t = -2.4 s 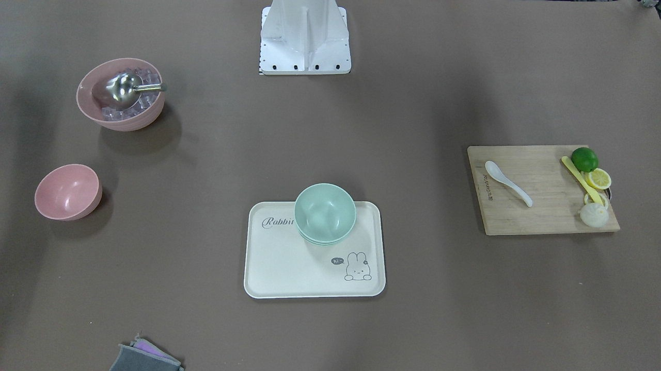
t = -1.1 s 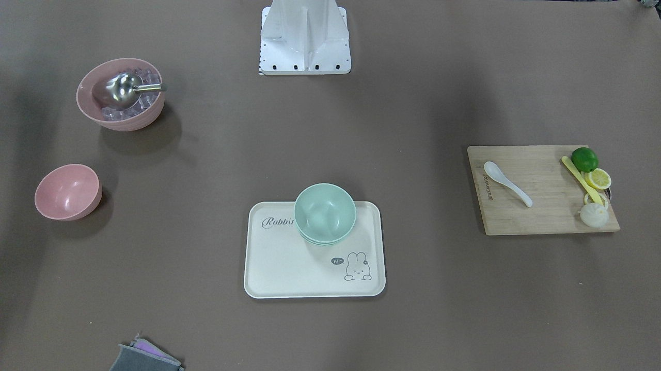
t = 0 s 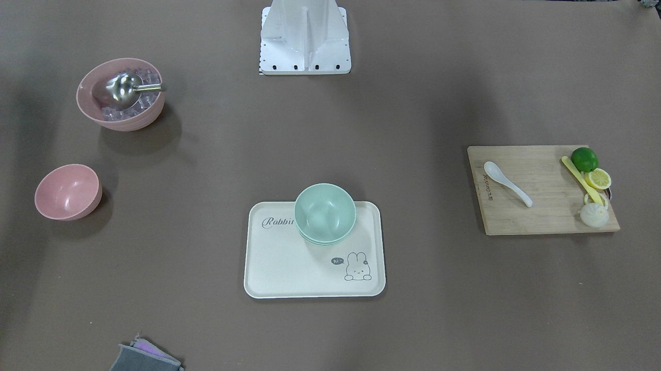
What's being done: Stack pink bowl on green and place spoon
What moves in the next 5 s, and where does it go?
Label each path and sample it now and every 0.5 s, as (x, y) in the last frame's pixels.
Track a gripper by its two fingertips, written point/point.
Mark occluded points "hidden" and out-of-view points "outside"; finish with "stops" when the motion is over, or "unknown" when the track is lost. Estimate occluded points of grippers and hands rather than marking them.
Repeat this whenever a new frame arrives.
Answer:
small pink bowl: (68, 192) (68, 192) (68, 192) (68, 192) (68, 192) (68, 192) (68, 192) (71, 193) (113, 194) (188, 194) (264, 195)
robot's left gripper: outside outside outside outside outside/(660, 130) (646, 148)/(612, 150) (618, 160)/(585, 163) (612, 161)/(579, 164) (595, 165)/(563, 170) (580, 181)/(549, 189) (561, 188)/(534, 199)
robot's right gripper: outside outside outside outside outside (23, 194)/outside (50, 196)/(14, 200) (51, 197)/(34, 199) (59, 197)/(58, 197) (139, 209)/(138, 208) (234, 195)/(232, 195)

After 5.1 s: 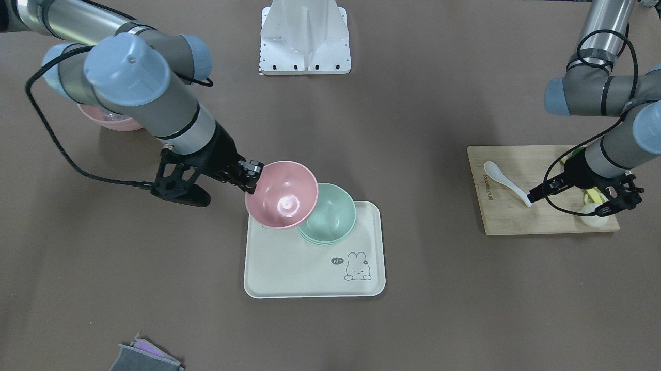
small pink bowl: (281, 195) (313, 199) (328, 201) (329, 203) (329, 205) stops
white spoon: (506, 181) (506, 181) (506, 181) (506, 181) (506, 181) (506, 181) (500, 179) (488, 177) (431, 187) (382, 204) (337, 220)
robot's left gripper: (559, 188)/(531, 199) (553, 188)/(525, 200) (550, 188)/(523, 199) (541, 185)/(514, 197) (536, 183)/(510, 195) (527, 182)/(504, 192) (513, 186)/(508, 189) (494, 185)/(493, 186) (439, 196)/(437, 197) (372, 213)/(370, 214) (350, 214)/(340, 219)
robot's right gripper: (252, 192)/(251, 191) (294, 192)/(293, 192) (302, 195)/(301, 195) (304, 200)/(302, 200) (306, 201)/(300, 200) (312, 201)/(282, 197) (309, 200)/(271, 194) (294, 201)/(256, 195) (211, 205)/(174, 201) (136, 206)/(99, 205) (122, 204)/(86, 203)

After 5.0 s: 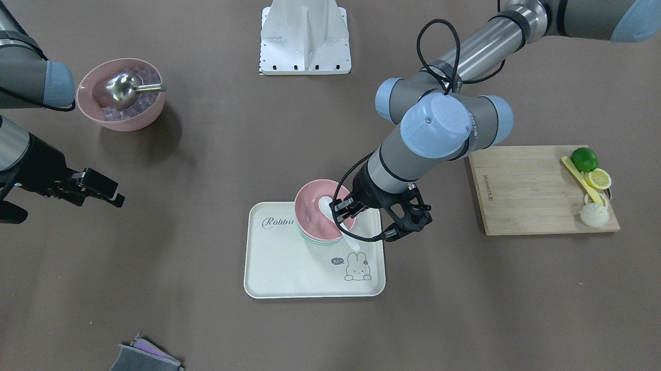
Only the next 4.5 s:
robot's left gripper: (350, 215)/(340, 219) (421, 190)/(392, 202) (537, 178)/(505, 179) (637, 165)/(600, 160) outside/(657, 147) outside outside outside stops
robot's right gripper: (123, 204)/(86, 203) (112, 205)/(76, 204) (38, 206)/outside outside outside outside outside outside outside outside

